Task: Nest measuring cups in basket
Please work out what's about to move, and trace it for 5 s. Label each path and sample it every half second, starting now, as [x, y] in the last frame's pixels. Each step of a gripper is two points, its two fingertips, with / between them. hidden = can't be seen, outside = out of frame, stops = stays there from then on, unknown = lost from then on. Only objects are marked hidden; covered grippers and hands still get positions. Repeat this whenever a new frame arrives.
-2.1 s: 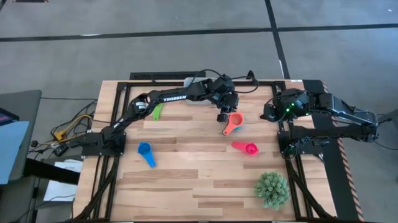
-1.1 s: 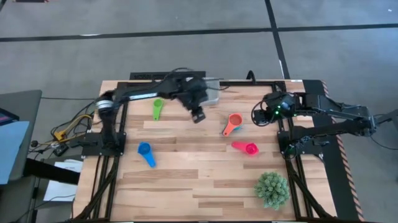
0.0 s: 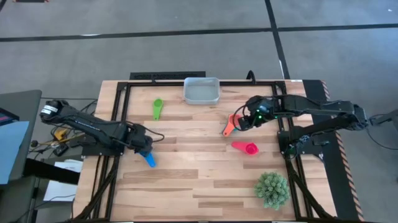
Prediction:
blue measuring cup: [146, 154] [149, 156] [171, 147] [197, 135] [224, 123] [227, 122] [230, 122] [232, 121] stops
robot's left gripper: [138, 144]/[141, 146] [141, 146]/[142, 147] [170, 132]/[170, 132] [202, 121]/[202, 121] [224, 112]/[224, 112] [231, 110]/[231, 110] [231, 111]/[231, 111] [233, 110]/[233, 110] [234, 110]/[234, 110] [235, 109]/[235, 112] [224, 105]/[225, 108]
robot's right gripper: [240, 125]/[242, 124] [238, 125]/[240, 125] [239, 128]/[241, 128] [247, 137]/[249, 136] [251, 143]/[254, 142] [252, 145]/[254, 144] [251, 145]/[254, 144] [250, 145]/[253, 144] [250, 144]/[253, 143] [248, 144]/[255, 143] [255, 145]/[261, 144]

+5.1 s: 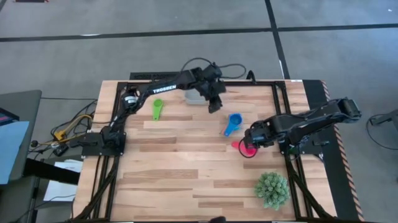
pink measuring cup: [246, 148] [246, 148] [246, 148] [246, 148] [237, 130] [234, 123] stops
green measuring cup: [157, 109] [157, 109] [157, 109] [157, 109] [157, 109] [157, 109] [157, 109] [157, 109] [157, 109] [157, 109] [168, 108]
robot's left gripper: [222, 102]/[223, 105] [212, 90]/[213, 93] [196, 92]/[197, 94] [185, 94]/[186, 96] [183, 95]/[184, 97] [175, 97]/[176, 99] [167, 100]/[168, 102] [162, 94]/[165, 97] [154, 97]/[157, 99] [155, 100]/[157, 101] [159, 102]/[159, 102]
robot's right gripper: [255, 146]/[261, 145] [253, 146]/[257, 144] [253, 148]/[257, 146] [254, 145]/[254, 145] [242, 120]/[242, 120] [238, 115]/[238, 115] [236, 117]/[235, 115] [233, 115]/[233, 109] [229, 106]/[231, 100] stops

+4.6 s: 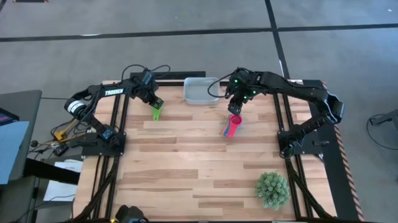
green measuring cup: [157, 109] [172, 107] [211, 112] [221, 115] [226, 118] [231, 120] [232, 121] stops
robot's left gripper: [155, 101]/[157, 102] [168, 100]/[168, 100] [210, 100]/[210, 100] [230, 109]/[230, 109] [231, 114]/[231, 114] [233, 110]/[234, 111] [217, 114]/[218, 115] [221, 122]/[222, 123] [224, 128]/[225, 129] [215, 109]/[215, 110] [208, 120]/[208, 121]
robot's right gripper: [228, 106]/[231, 101] [234, 103]/[237, 99] [262, 109]/[266, 108] [267, 117]/[270, 116] [267, 121]/[270, 120] [265, 123]/[268, 122] [253, 129]/[256, 128] [249, 131]/[252, 131] [249, 129]/[252, 128] [249, 128]/[255, 127] [249, 126]/[255, 124]

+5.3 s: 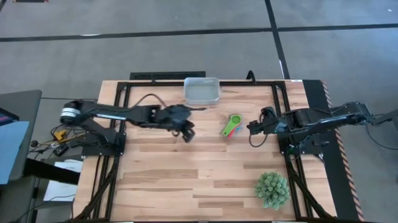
blue measuring cup: [233, 123] [233, 123] [233, 123] [231, 123] [231, 122] [230, 121] [219, 102] [203, 88] [200, 88] [202, 90] [203, 90]
pink measuring cup: [234, 125] [234, 125] [234, 125] [232, 125] [231, 123] [231, 121] [221, 103] [204, 90] stops
green measuring cup: [232, 124] [232, 124] [232, 124] [230, 124] [229, 123] [230, 121] [219, 103] [202, 88] [199, 88] [201, 89] [202, 90]
orange measuring cup: [233, 123] [233, 123] [233, 123] [230, 123] [229, 122] [228, 120] [218, 102] [202, 88] [200, 89] [202, 91] [203, 91]
teal measuring cup: [234, 125] [234, 125] [234, 125] [233, 125] [231, 123] [230, 121] [219, 102] [204, 89] [202, 89] [204, 92] [205, 92]
robot's left gripper: [194, 123]/[195, 124] [176, 114]/[179, 117] [174, 108]/[177, 112] [172, 107]/[175, 112] [171, 106]/[175, 110] [170, 103]/[174, 107] [167, 94]/[172, 98] [162, 86]/[166, 89] [156, 82]/[160, 86] [155, 81]/[159, 85] [155, 78]/[157, 81]
robot's right gripper: [246, 126]/[253, 125] [240, 120]/[250, 121] [233, 120]/[242, 121] [233, 121]/[240, 122] [234, 121]/[239, 122] [235, 118]/[238, 119] [226, 96]/[229, 97] [207, 81]/[211, 83] [207, 85]/[210, 87] [206, 85]/[213, 88] [204, 79]/[211, 77]

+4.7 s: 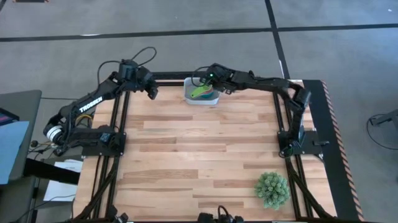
robot's left gripper: [155, 81]/[159, 84] [157, 84]/[158, 85] [156, 100]/[156, 100] [157, 110]/[157, 110] [156, 114]/[156, 114] [155, 115]/[155, 115] [155, 117]/[155, 117] [151, 117]/[151, 117] [153, 122]/[153, 122] [155, 129]/[155, 129] [156, 128]/[156, 128]
robot's right gripper: [205, 81]/[213, 85] [202, 91]/[205, 87] [223, 112]/[223, 112] [234, 124]/[234, 124] [241, 123]/[241, 123] [245, 126]/[245, 126] [245, 130]/[245, 129] [252, 131]/[252, 131] [253, 133]/[253, 133] stops

